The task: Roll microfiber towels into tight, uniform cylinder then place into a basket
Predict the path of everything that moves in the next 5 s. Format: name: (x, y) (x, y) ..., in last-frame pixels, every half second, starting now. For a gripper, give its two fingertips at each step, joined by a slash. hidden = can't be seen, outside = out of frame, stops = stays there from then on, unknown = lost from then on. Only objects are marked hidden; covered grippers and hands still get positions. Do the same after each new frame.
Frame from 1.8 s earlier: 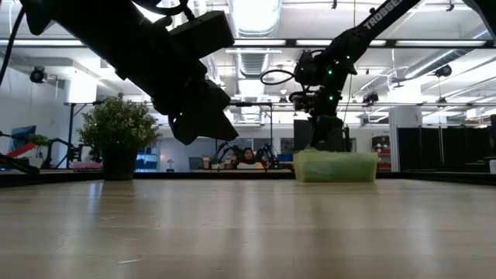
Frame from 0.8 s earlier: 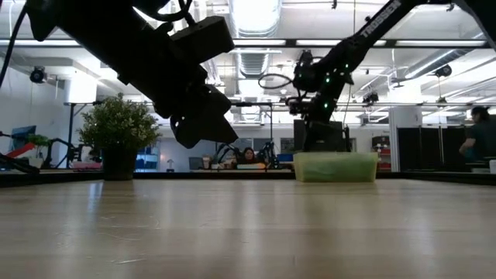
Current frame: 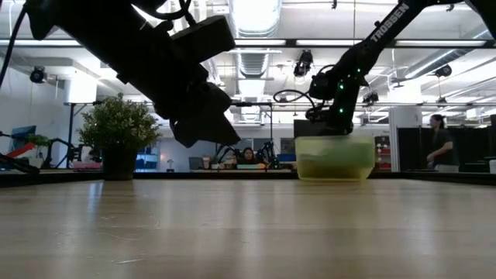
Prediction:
translucent green basket: (335, 158) (332, 167) (343, 167) (354, 167) (371, 167) (386, 167) stops
rolled green microfiber towel: (334, 158) (331, 167) (342, 167) (352, 167) (370, 167) (384, 167) stops
robot's left gripper: (228, 121)/(238, 130) (237, 125)/(241, 129) (242, 109)/(243, 109) (241, 109)/(242, 109) (234, 118)/(235, 119) (235, 118)/(235, 118) (235, 117)/(236, 118) (224, 73)/(225, 73) (167, 57)/(167, 57) (132, 56)/(132, 55) (122, 86)/(122, 86)
robot's right gripper: (330, 157)/(330, 156) (323, 121)/(323, 121) (312, 137)/(312, 137) (288, 161)/(288, 161) (327, 166)/(327, 166) (344, 166)/(344, 166) (342, 163)/(342, 163) (324, 100)/(324, 100) (346, 88)/(346, 88) (365, 79)/(365, 80) (367, 94)/(367, 94)

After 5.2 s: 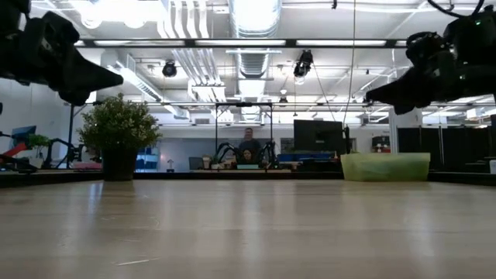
robot's left gripper: (123, 84)/(122, 84) (123, 86)/(123, 85) (124, 86)/(124, 86) (127, 76)/(127, 76) stops
robot's right gripper: (366, 97)/(366, 97) (381, 87)/(381, 87) (381, 93)/(381, 93) (385, 82)/(385, 82) stops

